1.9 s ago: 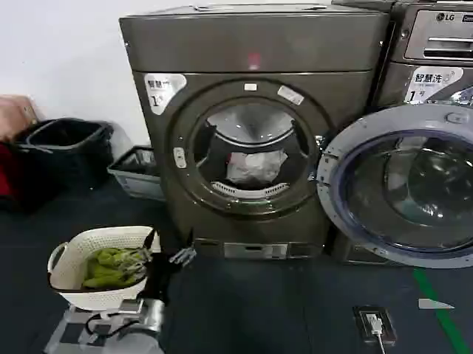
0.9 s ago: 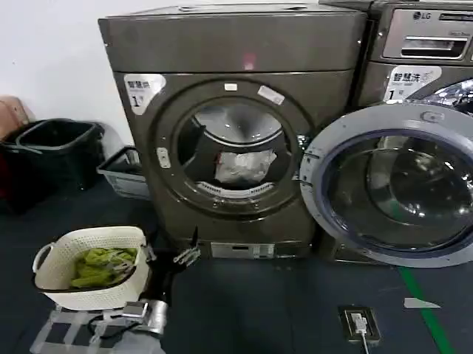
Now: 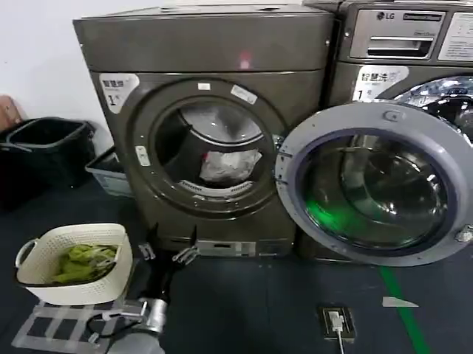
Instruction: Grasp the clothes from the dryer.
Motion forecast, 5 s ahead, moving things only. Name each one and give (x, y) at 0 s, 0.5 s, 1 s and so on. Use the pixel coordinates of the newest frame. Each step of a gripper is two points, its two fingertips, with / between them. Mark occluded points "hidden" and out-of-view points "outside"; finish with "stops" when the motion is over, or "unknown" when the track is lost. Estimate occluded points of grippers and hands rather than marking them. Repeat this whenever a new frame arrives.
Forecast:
light grey garment: (229, 166) (220, 164) (220, 169) (220, 173) (222, 179) (225, 186) (224, 193) (221, 201) (220, 210) (219, 220) (214, 231)
left gripper: (157, 223)/(195, 225) (153, 221)/(191, 222) (153, 219)/(192, 221) (154, 218)/(192, 220) (155, 217)/(193, 218) (155, 217)/(193, 219) (155, 218)/(193, 222) (156, 218)/(194, 222) (156, 217)/(195, 221) stops

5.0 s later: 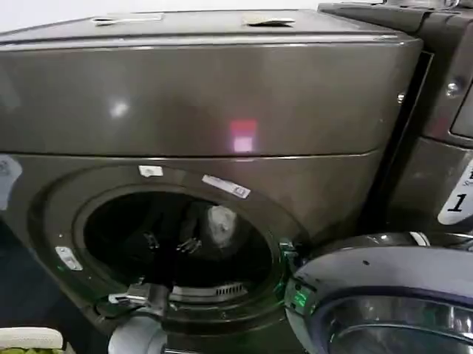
light grey garment: (214, 231) (217, 229) (217, 229) (217, 229) (217, 229) (217, 229) (217, 229) (217, 228) (217, 218) hidden hidden
left gripper: (157, 214)/(195, 218) (170, 202)/(205, 206) (180, 193)/(211, 197) (189, 199)/(218, 199) (198, 209)/(225, 204) (202, 229)/(224, 223) (202, 238)/(217, 231) (206, 234)/(213, 231) (211, 219)/(216, 218) (208, 195)/(213, 194) (198, 185)/(202, 185)

